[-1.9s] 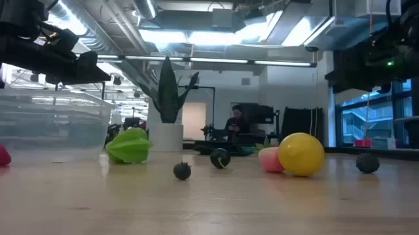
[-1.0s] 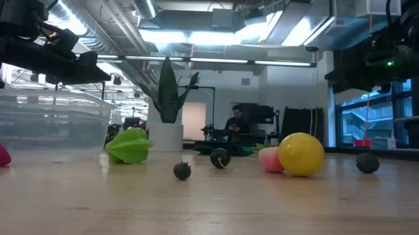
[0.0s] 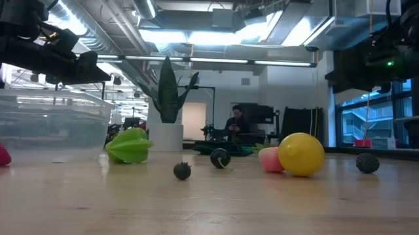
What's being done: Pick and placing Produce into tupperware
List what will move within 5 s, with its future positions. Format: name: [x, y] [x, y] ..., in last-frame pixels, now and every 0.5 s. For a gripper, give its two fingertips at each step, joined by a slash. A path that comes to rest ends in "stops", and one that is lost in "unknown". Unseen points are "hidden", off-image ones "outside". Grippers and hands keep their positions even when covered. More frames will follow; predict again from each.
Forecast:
robot's left gripper: [98, 82]/[110, 80] [98, 82]/[110, 80] [100, 80]/[111, 77] [116, 38]/[119, 29] [142, 22]/[139, 15] outside [144, 3]/outside [83, 15]/outside outside outside outside

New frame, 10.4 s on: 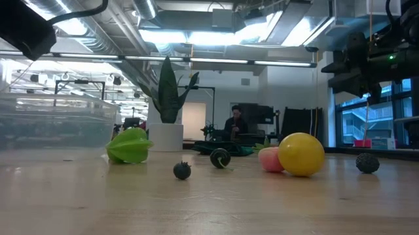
large red strawberry: hidden hidden hidden hidden hidden hidden hidden hidden hidden [54, 55] [80, 77]
robot's left gripper: outside outside outside outside outside outside outside outside outside [68, 56]/[70, 56] [75, 82]/[76, 84]

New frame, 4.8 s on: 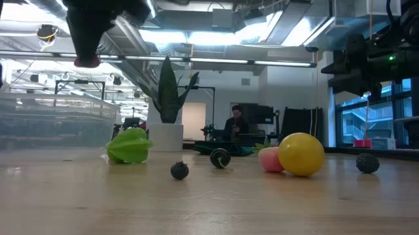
large red strawberry: [87, 59] [70, 104] [64, 111] [56, 123] [48, 136] [42, 146] stops
robot's left gripper: [83, 67]/[84, 68] [67, 112]/[68, 116] [61, 115]/[61, 120] [66, 113]/[67, 120] [106, 62]/[113, 56] [147, 25]/[155, 5] [161, 17]/outside [176, 1]/outside [162, 58]/[185, 37] [149, 109]/[175, 106] [136, 125]/[159, 129]

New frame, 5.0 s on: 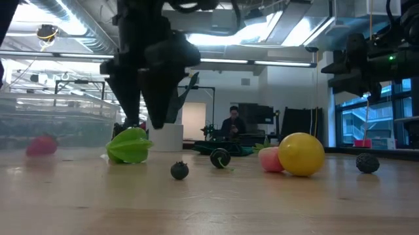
green starfruit: [129, 146] [129, 145] [119, 144] [110, 146] [107, 146] [107, 146] [114, 133] [153, 65] [146, 44] [121, 55] [91, 76]
robot's left gripper: [136, 125]/[159, 129] [124, 138]/[144, 149] [118, 145]/[138, 156] [113, 146]/[133, 157] [113, 146]/[128, 157] [113, 148]/[123, 156] [112, 146]/[122, 153] [172, 73]/[185, 66] [153, 49]/[158, 43] [105, 57]/[103, 54] [68, 91]/[58, 96]

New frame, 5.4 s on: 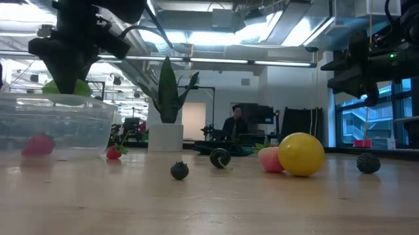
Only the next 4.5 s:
large red strawberry: [38, 146] [35, 145] [20, 143] [7, 143] stops
green starfruit: [67, 92] [61, 103] [77, 141] stops
robot's left gripper: [76, 91]/[67, 99] [70, 97]/[60, 102] [75, 99]/[64, 103] [102, 94]/[97, 91] [133, 110]/[125, 109] [131, 134]/[118, 137] [124, 141]/[112, 143] [119, 150]/[105, 154] [123, 153]/[111, 158] [120, 153]/[112, 156]

